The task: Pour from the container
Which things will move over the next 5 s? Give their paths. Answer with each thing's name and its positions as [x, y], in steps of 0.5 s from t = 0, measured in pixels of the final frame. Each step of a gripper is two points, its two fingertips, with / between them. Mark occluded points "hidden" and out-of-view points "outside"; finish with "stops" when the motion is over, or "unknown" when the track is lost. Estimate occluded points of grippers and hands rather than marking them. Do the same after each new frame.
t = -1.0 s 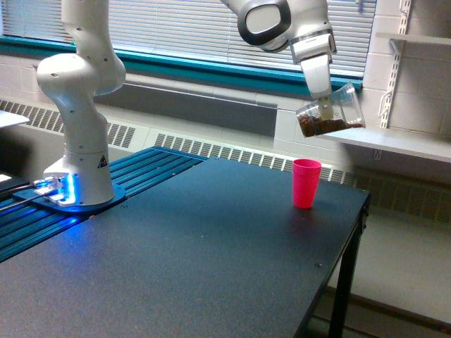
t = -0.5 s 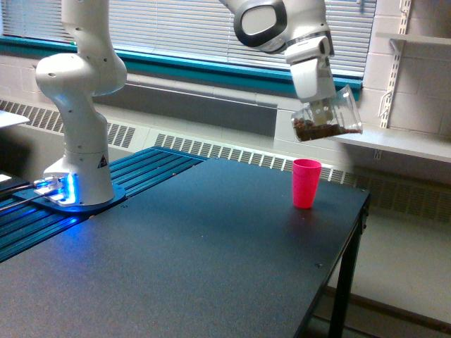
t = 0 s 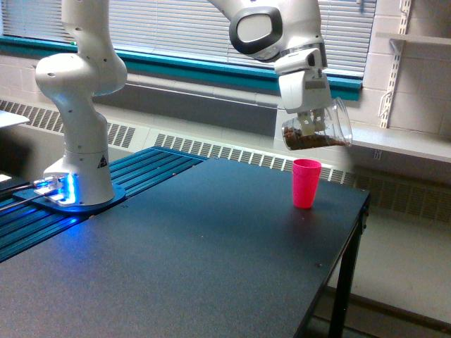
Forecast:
clear plastic cup: [317, 127] [315, 115] [308, 114] [301, 113] [295, 120] [290, 127] [285, 133] [286, 136] [285, 138] stops
gripper: [315, 134]/[316, 133] [313, 123]/[314, 123] [306, 116]/[307, 115] [300, 117]/[301, 116] [290, 121]/[291, 121] [286, 127]/[287, 127] [284, 136]/[285, 136] [284, 138]/[285, 138] [285, 140]/[285, 140] [281, 142]/[282, 142] [280, 142]/[281, 142]

